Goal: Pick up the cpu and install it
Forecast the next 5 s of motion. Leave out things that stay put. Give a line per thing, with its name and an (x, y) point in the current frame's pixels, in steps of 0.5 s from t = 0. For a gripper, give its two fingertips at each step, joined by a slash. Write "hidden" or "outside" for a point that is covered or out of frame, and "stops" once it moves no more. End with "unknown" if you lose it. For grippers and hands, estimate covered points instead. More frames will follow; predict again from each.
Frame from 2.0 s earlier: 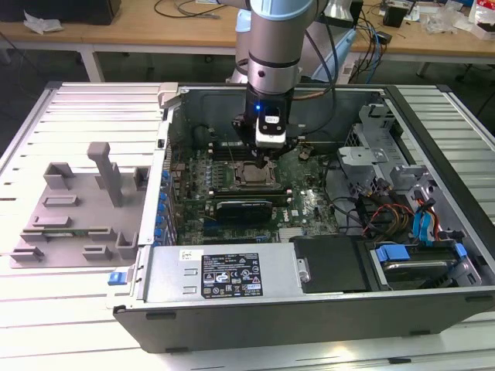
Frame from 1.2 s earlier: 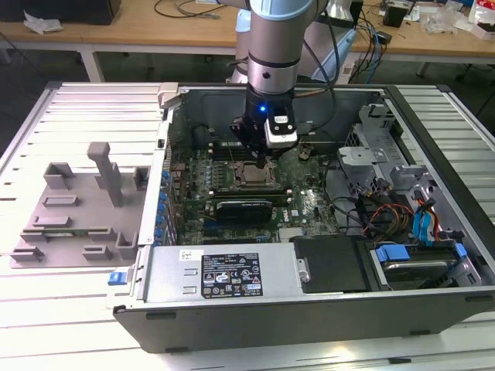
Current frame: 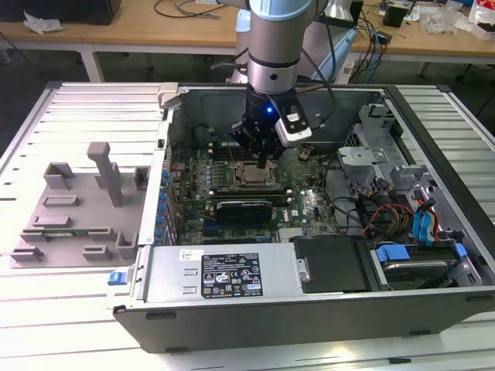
thin metal CPU socket lever: (235, 175) (235, 175) (235, 175) (235, 175) (235, 175) (235, 175) (235, 175) (235, 175) (235, 175) (243, 178) (248, 180)
gripper: (262, 167)/(262, 167) (262, 167)/(262, 167) (262, 167)/(262, 167) (262, 167)/(262, 167) (261, 169)/(261, 169) (256, 169)/(256, 169) (249, 169)/(248, 169) (242, 170)/(242, 170) (241, 173)/(241, 173) stops

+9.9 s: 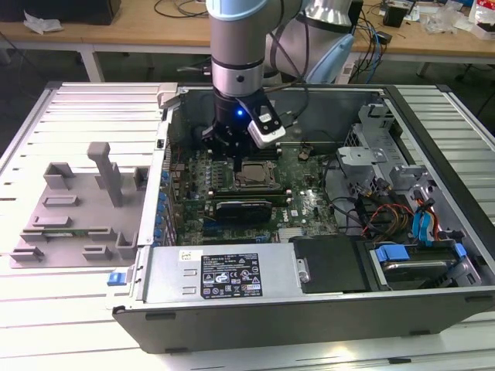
gripper: (239, 170)/(238, 170) (252, 170)/(252, 170) (257, 164)/(257, 164) (257, 164)/(257, 164) (257, 164)/(257, 164) (255, 163)/(255, 164) (252, 163)/(252, 163) (251, 162)/(251, 162) (251, 161)/(250, 161) (251, 161)/(250, 161) (244, 161)/(243, 161)

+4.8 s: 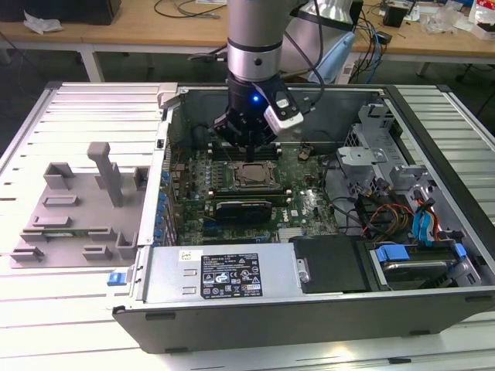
gripper: (248, 161)/(248, 161) (236, 161)/(236, 161) (231, 161)/(231, 161) (230, 160)/(230, 160) (226, 159)/(225, 159) (225, 158)/(225, 158) (222, 158)/(222, 158) (221, 158)/(220, 158) (220, 156)/(220, 156) (216, 154)/(216, 154) (216, 152)/(216, 152)

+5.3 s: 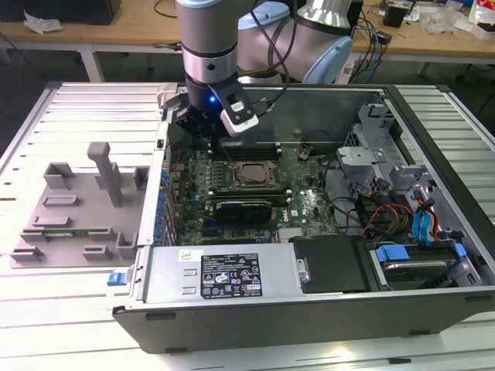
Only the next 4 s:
thin metal CPU socket lever: (227, 154) (227, 154) (227, 154) (229, 153) (232, 153) (236, 152) (241, 153) (245, 154) (249, 155)
gripper: (216, 150)/(216, 150) (214, 150)/(214, 150) (212, 148)/(212, 148) (215, 147)/(215, 147) (223, 147)/(223, 147) (232, 148)/(231, 148) (239, 148)/(239, 148) (246, 150)/(245, 150) (247, 150)/(246, 150)

